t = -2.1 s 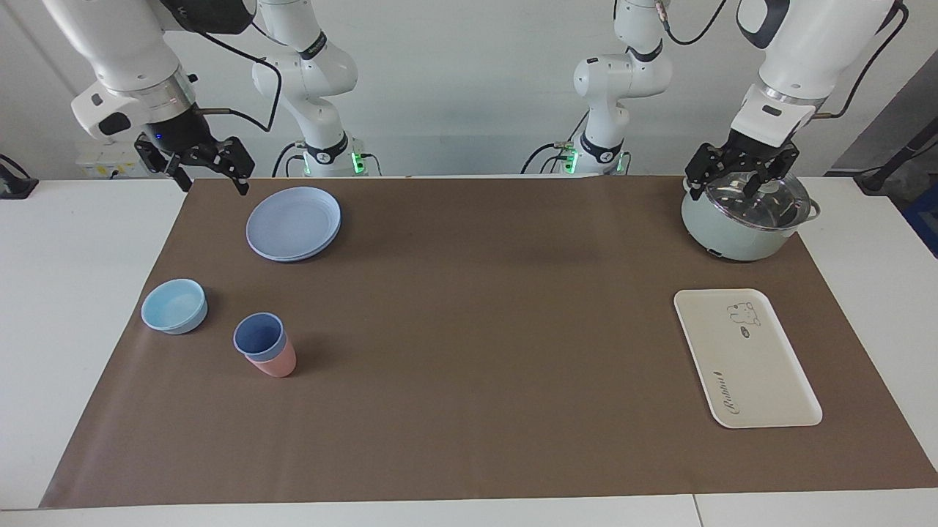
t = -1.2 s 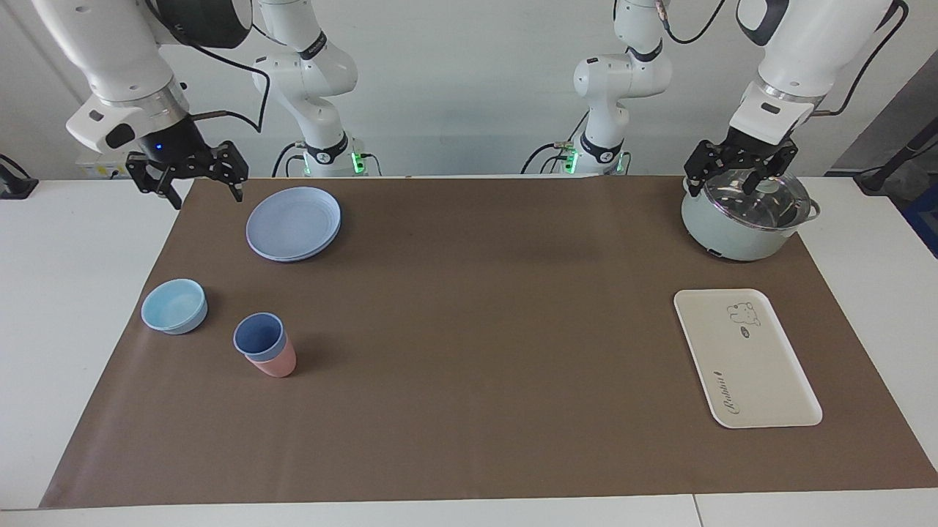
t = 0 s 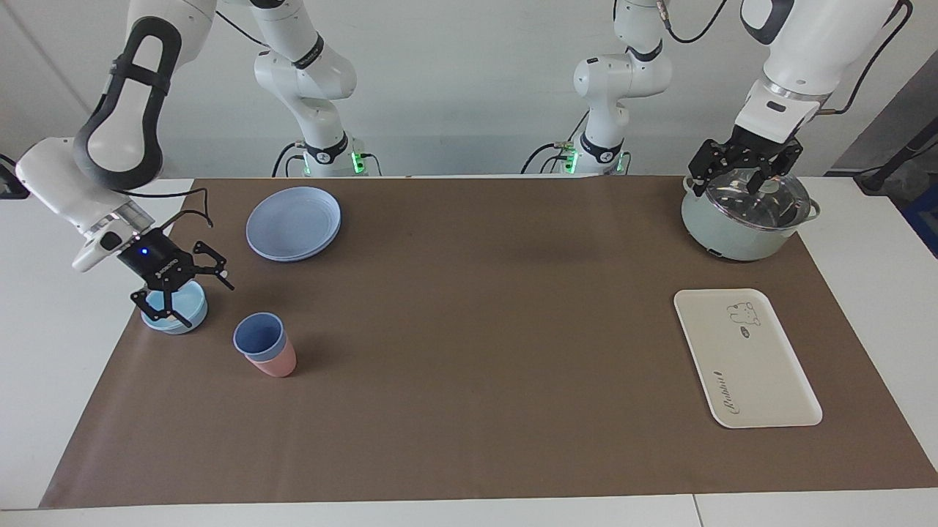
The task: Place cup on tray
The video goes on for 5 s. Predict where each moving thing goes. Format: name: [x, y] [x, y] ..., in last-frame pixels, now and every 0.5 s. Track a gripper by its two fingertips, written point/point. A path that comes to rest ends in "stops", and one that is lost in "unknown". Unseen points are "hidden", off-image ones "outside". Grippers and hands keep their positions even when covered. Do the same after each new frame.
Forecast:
blue cup: [262, 343] [262, 343] [262, 343] [263, 348] [270, 344] [271, 344] [260, 347] [270, 327] [357, 307] [411, 273] [415, 268]
pink cup: [268, 351] [268, 351] [269, 352] [272, 354] [277, 353] [277, 353] [265, 356] [273, 331] [350, 307] [393, 275] [394, 271]
robot's left gripper: [700, 192]/[750, 189] [706, 193]/[756, 190] [706, 193]/[756, 190] [704, 193]/[755, 190] [704, 193]/[754, 191] [704, 193]/[755, 191] [691, 197]/[739, 199] [646, 228]/[682, 237] [557, 297]/[587, 297] [470, 305]/[496, 307] [453, 295]/[476, 294]
robot's right gripper: [193, 326]/[233, 292] [222, 348]/[257, 315] [238, 363]/[274, 330] [248, 371]/[284, 337] [260, 371]/[295, 337] [270, 373]/[300, 343] [257, 377]/[293, 349] [263, 357]/[300, 327] [335, 330]/[373, 305] [387, 293]/[416, 270] [391, 290]/[418, 267]

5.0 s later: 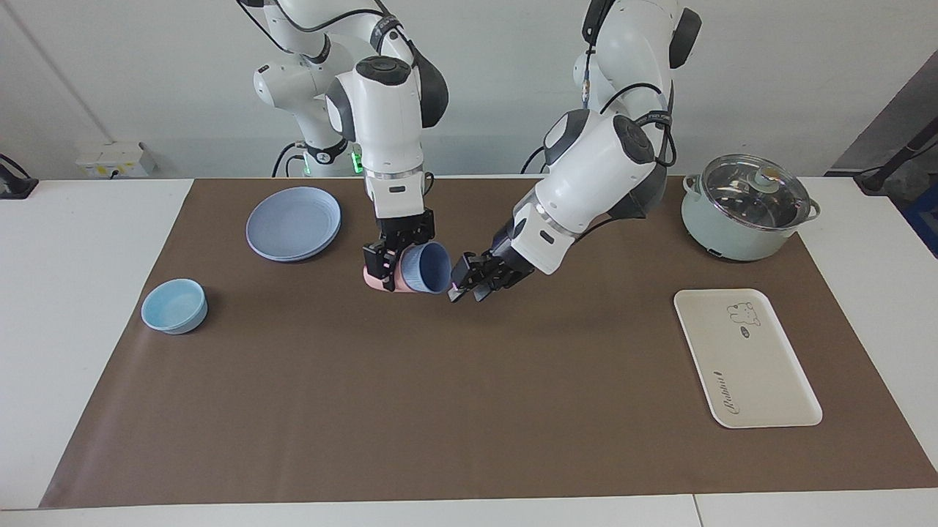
blue cup: [415, 268] [413, 268] [415, 267] [430, 270] [522, 302] [684, 330] [768, 331] [765, 338] stops
pink cup: [394, 271] [394, 271] [394, 271] [394, 271] [385, 276] [344, 294] [293, 324] [261, 356] [255, 361] [271, 360] [274, 359]
robot's left gripper: [453, 296]/[477, 296] [437, 280]/[461, 281] [431, 268]/[441, 268] [440, 269]/[444, 269] [536, 304]/[538, 304] [714, 336]/[717, 335] [805, 323]/[809, 323] [785, 337]/[789, 337] [779, 336]/[801, 335] [773, 323]/[821, 324] [674, 283]/[727, 284]
robot's right gripper: [391, 290]/[418, 267] [390, 290]/[418, 267] [391, 290]/[418, 267] [391, 289]/[418, 266] [386, 291]/[414, 269] [335, 314]/[372, 288] [263, 357]/[305, 328] [247, 382]/[288, 355] [245, 383]/[281, 356] [262, 379]/[297, 353] [260, 378]/[299, 348]

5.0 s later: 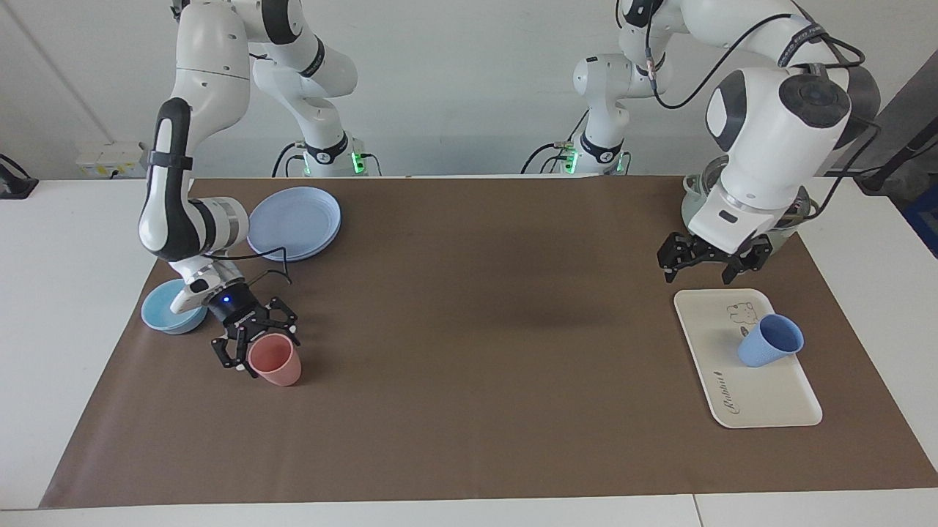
robot's left gripper: [672, 279]/[725, 280] [671, 218]/[722, 217] [679, 218]/[728, 217] [681, 221]/[731, 220] [684, 222]/[733, 220] [687, 222]/[736, 220] [686, 222]/[736, 220] [686, 222]/[736, 220] [686, 221]/[736, 219] [687, 221]/[737, 219] [695, 223]/[744, 221]
robot's right gripper: [260, 377]/[299, 348] [251, 372]/[295, 344] [254, 356]/[302, 331] [242, 353]/[292, 326] [231, 321]/[282, 295] [215, 266]/[266, 254] [200, 218]/[252, 215] [187, 210]/[240, 207] [201, 196]/[255, 195] stops

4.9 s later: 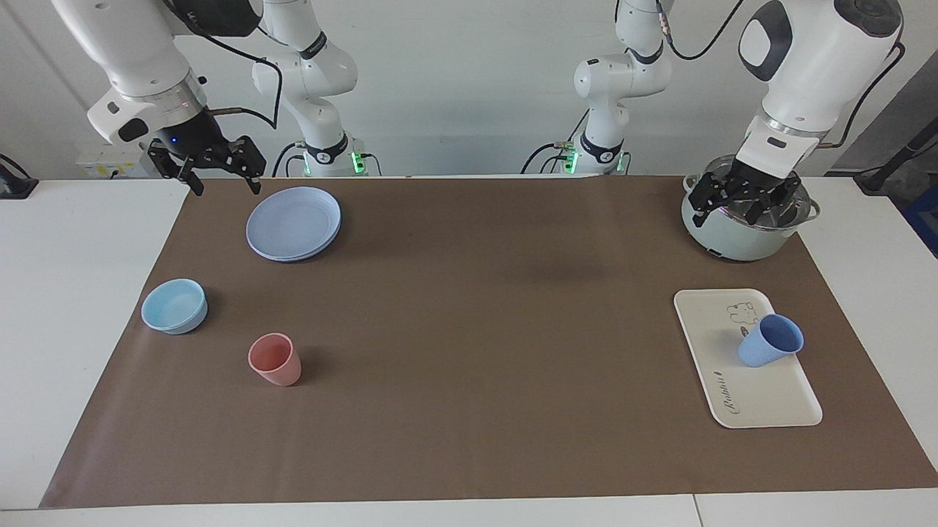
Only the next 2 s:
robot's left gripper: [699, 223]/[748, 220] [686, 224]/[736, 223] [676, 222]/[728, 222] stops

